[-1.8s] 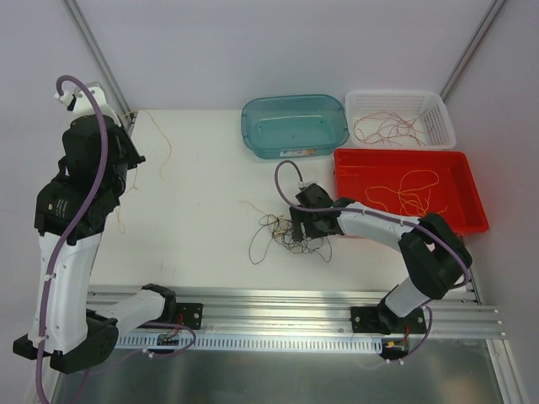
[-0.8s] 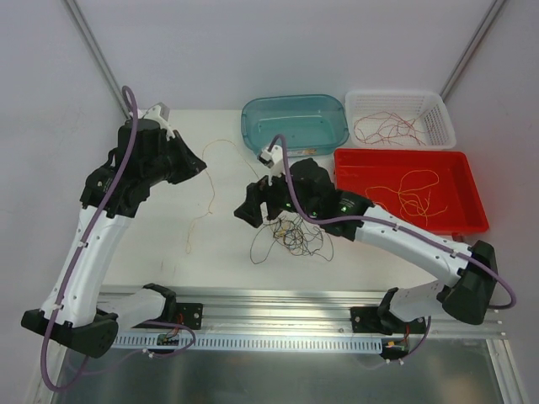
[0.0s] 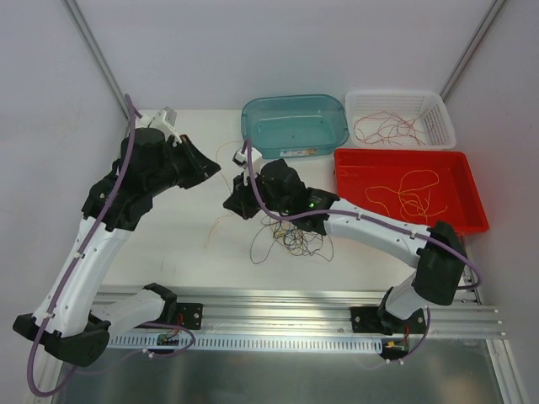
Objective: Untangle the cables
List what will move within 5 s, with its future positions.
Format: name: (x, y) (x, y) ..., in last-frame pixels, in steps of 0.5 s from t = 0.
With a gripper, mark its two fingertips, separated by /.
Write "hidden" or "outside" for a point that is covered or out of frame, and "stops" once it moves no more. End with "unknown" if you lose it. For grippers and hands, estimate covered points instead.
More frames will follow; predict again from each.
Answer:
yellow cable: (226, 185) (281, 160) (355, 160) (388, 181) (388, 190) (388, 200) (397, 202) (393, 204) (386, 205) stops
robot's left gripper: (218, 166)/(220, 166) (199, 173)/(226, 162) (189, 194)/(220, 188) (185, 211)/(216, 212) (185, 209)/(217, 210) (185, 209)/(216, 210) (182, 210)/(214, 211) (178, 211)/(210, 212) (177, 210)/(209, 211) (191, 212)/(221, 214) (209, 221)/(237, 228)
robot's right gripper: (224, 204)/(224, 204) (270, 169)/(270, 169) (362, 143)/(362, 143) (391, 167)/(391, 167) (387, 197)/(387, 197) (379, 206)/(379, 206) (405, 193)/(405, 193) (399, 196)/(401, 198) (376, 173)/(392, 187) (317, 190)/(340, 190) (294, 213)/(304, 210)

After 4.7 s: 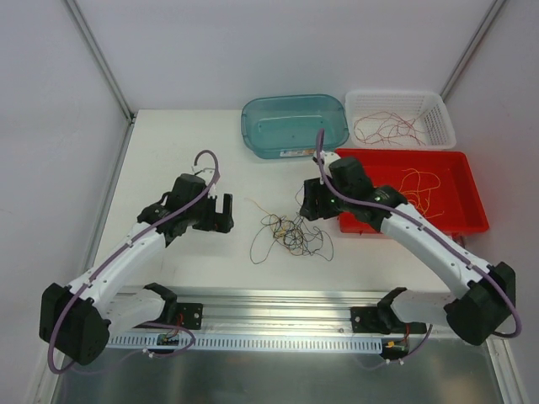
yellow cable: (279, 226) (279, 226) (279, 226) (279, 226) (276, 230) (273, 236) (270, 242) (233, 200) (231, 187) (247, 122) (236, 155)
black cable: (293, 233) (293, 233) (293, 233) (292, 233) (287, 237) (282, 242) (276, 247) (252, 224) (244, 229) stops
black cable: (302, 231) (302, 231) (301, 232) (300, 232) (294, 234) (288, 238) (282, 241) (259, 222) (252, 226) (257, 228) (257, 228)
black cable: (282, 237) (282, 237) (282, 237) (282, 237) (278, 242) (272, 248) (266, 255) (244, 232) (231, 234) (234, 237) (234, 237)
robot's left gripper: (205, 219)/(233, 223) (210, 221)/(237, 228) (210, 221)/(237, 227) (219, 223)/(246, 230) (246, 225)/(271, 232) (256, 221)/(273, 233) (267, 225)/(267, 226) (237, 179)/(238, 179) (229, 171)/(230, 171) (207, 114)/(208, 114) (227, 145)/(228, 145)
robot's right gripper: (302, 212)/(316, 208) (288, 216)/(295, 214) (283, 217)/(287, 216) (285, 221)/(285, 221) (281, 217)/(281, 217) (276, 225)/(276, 225) (277, 227)/(277, 226) (282, 238)/(291, 232) (267, 240)/(282, 230) (266, 231)/(282, 218) (278, 227)/(295, 212)

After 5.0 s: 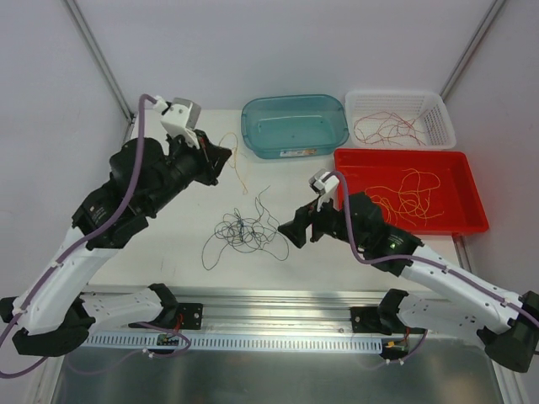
yellow cable: (235, 158) (255, 188) (260, 200) (264, 204) (266, 200) (299, 185) (334, 185) (369, 189) (378, 190) stops
robot's left gripper: (229, 149)/(230, 150) (246, 186)/(247, 186) (256, 195)/(257, 195) (263, 200)/(263, 200) (263, 198)/(264, 198) (220, 171)/(251, 187) (196, 194)/(229, 205) (188, 194)/(221, 204) (194, 197)/(225, 208) (211, 215)/(240, 222) (222, 226)/(249, 226)
robot's right gripper: (279, 227)/(296, 211) (281, 217)/(299, 198) (261, 212)/(279, 192) (256, 210)/(271, 190) (263, 203)/(263, 203) (295, 191)/(295, 191) (374, 164)/(374, 164) (378, 175)/(397, 180) (321, 186)/(342, 183) (264, 209)/(279, 203) (264, 207)/(265, 206)

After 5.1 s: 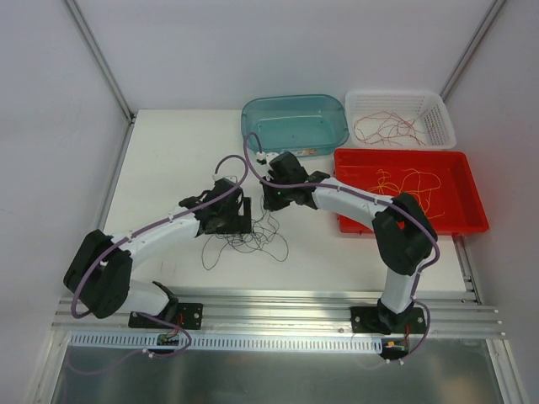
black cable: (248, 231) (248, 224) (245, 227) (209, 214) (202, 211) (209, 214) (218, 215) (217, 215) (220, 214) (251, 187) (259, 189)
black cable: (257, 229) (267, 207) (289, 200) (308, 200) (300, 204) (273, 208) (272, 219) (273, 235) (274, 235) (286, 228) (289, 226)
black cable: (234, 238) (233, 236) (237, 234) (204, 220) (192, 216) (198, 216) (209, 220) (210, 220) (212, 220) (256, 217) (262, 222)
robot's left gripper: (222, 229)/(249, 229) (221, 231)/(231, 230) (201, 226)/(209, 224) (178, 213)/(179, 213) (171, 205)/(172, 205) (188, 209)/(188, 209) (203, 211)/(204, 210) (208, 212)/(209, 211) (209, 209)/(211, 209) (199, 206)/(222, 202) (235, 231)/(255, 229)
robot's right gripper: (265, 206)/(265, 206) (299, 164)/(299, 164) (369, 165)/(369, 165) (396, 176)/(396, 176) (382, 183)/(382, 183) (313, 178)/(317, 177) (266, 206)/(282, 198) (226, 219)/(240, 211) (236, 209)/(236, 209) (263, 169)/(263, 169) (278, 170)/(278, 170)

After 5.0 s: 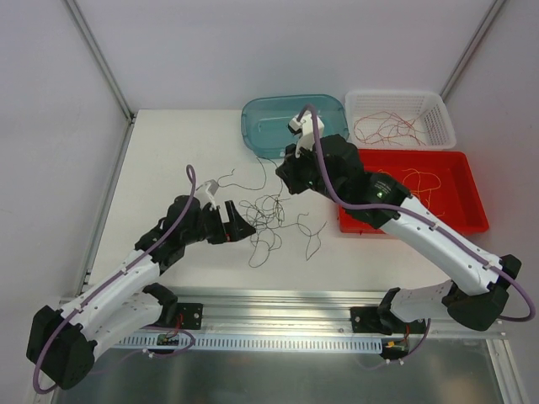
black cable: (259, 189) (265, 194) (268, 194) (272, 191) (297, 169) (332, 152) (322, 136) (304, 129) (303, 95) (294, 71) (300, 129)
black cable: (289, 226) (291, 229) (292, 229) (290, 230) (280, 229) (268, 224) (256, 223) (246, 223) stops
black cable: (262, 222) (265, 226) (266, 227) (260, 227) (241, 224) (223, 224) (207, 224) (195, 225) stops
robot's left gripper: (235, 231)/(255, 229) (254, 218)/(273, 216) (260, 215)/(279, 211) (256, 212)/(265, 208) (226, 219)/(232, 214) (202, 218)/(209, 210) (172, 216)/(181, 206) (161, 198)/(188, 184) (172, 209)/(200, 202) stops
robot's right gripper: (278, 170)/(278, 170) (279, 179)/(279, 179) (278, 182)/(278, 182) (283, 185)/(283, 185) (336, 147)/(336, 147) (389, 129)/(389, 129) (386, 135)/(386, 135) (360, 102)/(360, 102) (322, 58)/(322, 58) (322, 37)/(322, 37) (314, 93)/(315, 92)

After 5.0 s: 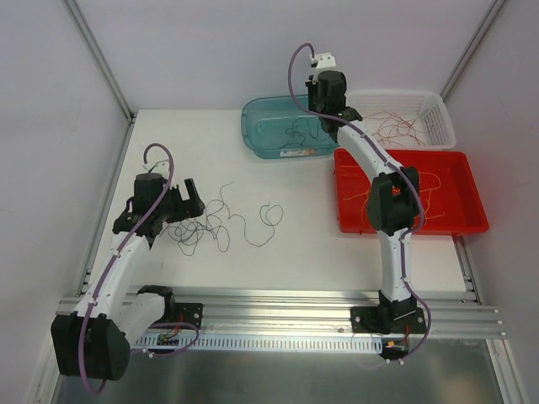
black cable: (246, 223) (246, 223) (246, 223) (246, 223) (246, 215) (259, 182) (284, 171) (323, 163) (315, 145) (307, 127) (302, 114)
black cable: (195, 225) (195, 225) (195, 225) (195, 225) (195, 226) (199, 234) (196, 245) (189, 245) (188, 243) (187, 240) (187, 238)
robot's left gripper: (175, 211)/(203, 205) (178, 211)/(205, 205) (184, 216)/(210, 210) (187, 228)/(210, 220) (191, 227)/(207, 222) (190, 231)/(204, 226) (183, 232)/(198, 227) (179, 227)/(183, 226) (174, 213)/(186, 208) (160, 218)/(189, 208) (163, 217)/(192, 207)
robot's right gripper: (315, 95)/(317, 94) (306, 115)/(326, 112) (251, 203)/(268, 196) (237, 233)/(249, 229) (255, 217)/(255, 217) (303, 155)/(303, 155) (352, 142)/(352, 142) (399, 133)/(399, 133) (308, 162)/(308, 162) (298, 100)/(298, 100) (305, 70)/(305, 70)

